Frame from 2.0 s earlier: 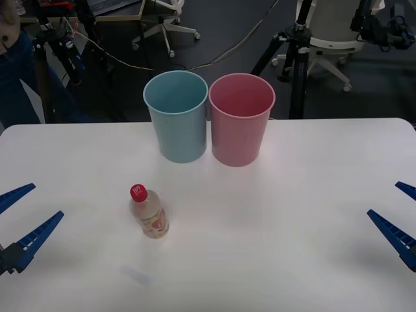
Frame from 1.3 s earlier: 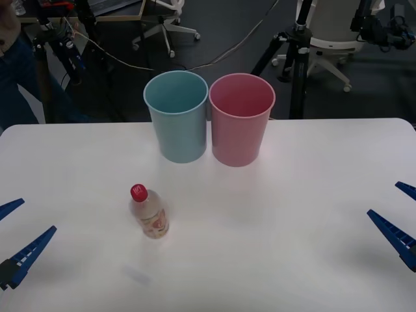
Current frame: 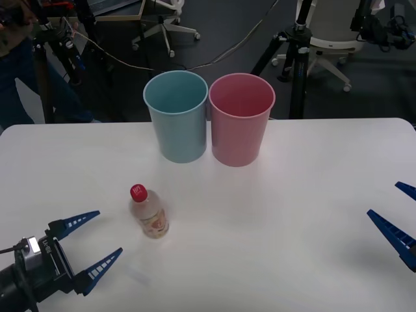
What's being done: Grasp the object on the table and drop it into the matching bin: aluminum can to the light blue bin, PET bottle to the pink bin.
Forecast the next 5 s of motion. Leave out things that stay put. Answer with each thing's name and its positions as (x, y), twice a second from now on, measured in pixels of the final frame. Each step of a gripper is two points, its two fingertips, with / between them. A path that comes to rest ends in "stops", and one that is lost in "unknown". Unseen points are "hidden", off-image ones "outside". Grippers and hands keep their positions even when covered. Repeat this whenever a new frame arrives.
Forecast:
PET bottle with red cap: (150, 212) (150, 212) (149, 211) (147, 209) (147, 205) (137, 197) (125, 188) (113, 179) (127, 131) (144, 80) (180, 48)
robot's left gripper: (117, 249)/(96, 215) (142, 235)/(122, 204) (166, 219)/(144, 192) (168, 211)/(154, 194) (162, 205)/(157, 199) (152, 208)/(147, 201) (136, 205)/(131, 198) (132, 186)/(127, 179) (133, 146)/(128, 138) (158, 93)/(153, 87) (197, 58)/(191, 52)

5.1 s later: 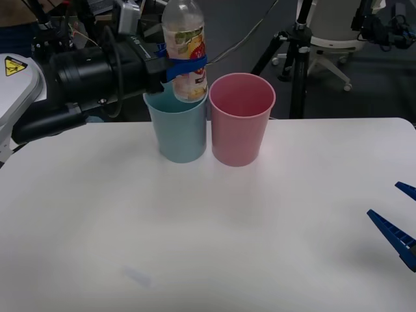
PET bottle with red cap: (185, 44) (217, 37) (240, 40) (251, 45) (254, 45) (242, 89) (235, 123) (240, 122) (243, 121) stops
robot's left gripper: (202, 54)/(196, 49) (236, 43)/(230, 38) (256, 47)/(249, 42) (265, 52)/(258, 48) (267, 51)/(259, 48) (280, 55)/(247, 40) (283, 54)/(248, 40) (280, 59)/(247, 42) (263, 64)/(235, 42) (229, 78)/(206, 53) (175, 97)/(155, 67)

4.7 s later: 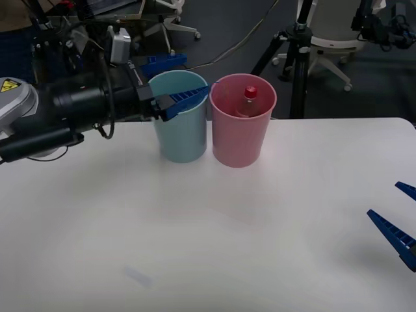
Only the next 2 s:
robot's left gripper: (208, 87)/(186, 60) (148, 110)/(128, 79) (100, 140)/(76, 109) (82, 171)/(53, 146) (67, 208)/(36, 182)

